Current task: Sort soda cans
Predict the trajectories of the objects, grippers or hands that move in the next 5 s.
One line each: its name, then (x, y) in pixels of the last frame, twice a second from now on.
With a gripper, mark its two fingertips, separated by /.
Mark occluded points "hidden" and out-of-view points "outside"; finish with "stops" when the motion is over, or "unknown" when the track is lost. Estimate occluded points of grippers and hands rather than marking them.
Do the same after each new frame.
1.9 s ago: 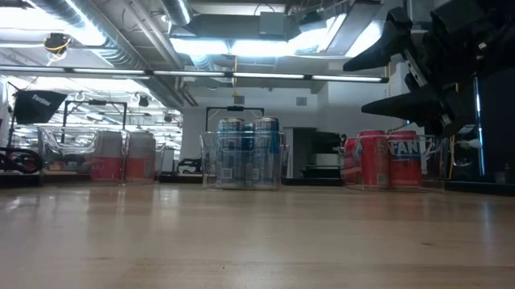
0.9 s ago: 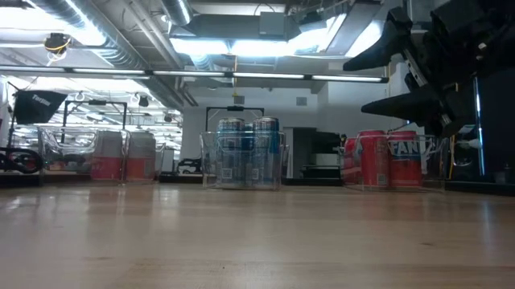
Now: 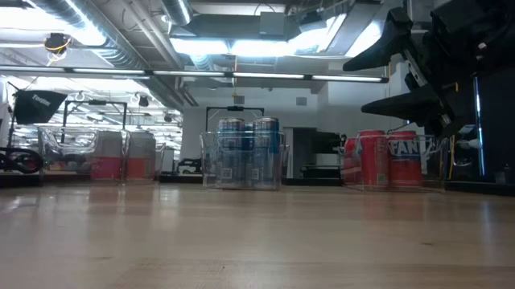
white and pink soda can: hidden hidden (114, 72) (136, 101) (130, 131) (129, 152) stops
robot's left gripper: outside (35, 35)/(43, 19) (113, 67)/(129, 69) (131, 89)/(147, 93) (120, 122)/(136, 126) (120, 142)/(137, 146) (121, 140)/(141, 145) (133, 82)/(153, 78) (156, 33)/(167, 2) outside outside
robot's right gripper: (360, 109)/(343, 69) (360, 109)/(343, 69) (361, 110)/(343, 71) (362, 116)/(344, 76) (363, 116)/(344, 76) (363, 119)/(344, 79) (364, 120)/(344, 80) (364, 120)/(345, 80) (364, 120)/(344, 80) (364, 127)/(343, 87) (359, 133)/(339, 92)

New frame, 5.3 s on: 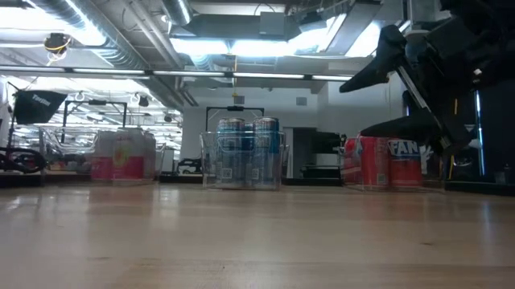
white and blue soda can: hidden hidden hidden hidden hidden hidden hidden (67, 60) (120, 71) (125, 87) (120, 118)
robot's left gripper: outside outside outside outside outside outside outside (83, 66)/(94, 51) (120, 72)/(140, 72) (120, 88)/(140, 92) (116, 123)/(137, 125)

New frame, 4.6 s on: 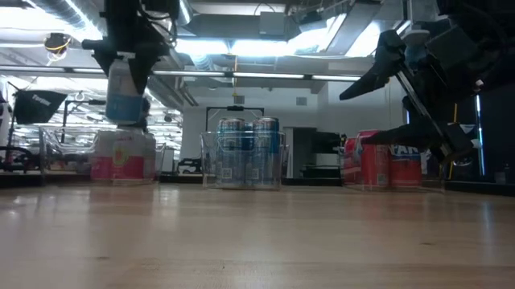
white and blue soda can: (126, 90) (119, 125) (116, 147) (117, 151) stops
robot's left gripper: (122, 90)/(142, 94) (120, 131)/(141, 132) (112, 152)/(132, 154) (107, 153)/(132, 155) (128, 113)/(150, 111) (147, 53)/(155, 32) (161, 62)/(166, 34) (158, 54)/(156, 50) (135, 56)/(135, 56) (125, 59)/(125, 58) (123, 66)/(123, 66)
robot's right gripper: (361, 141)/(340, 99) (361, 142)/(340, 99) (361, 142)/(340, 99) (361, 141)/(340, 99) (361, 141)/(339, 99) (360, 141)/(339, 99) (375, 141)/(345, 98) (364, 117)/(339, 80) (356, 75)/(355, 73) (393, 70)/(393, 69) (405, 75)/(405, 74)

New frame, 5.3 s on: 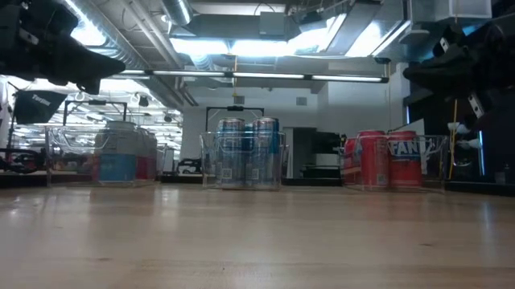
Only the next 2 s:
robot's left gripper: (124, 67)/(124, 66) (131, 75)/(130, 75) stops

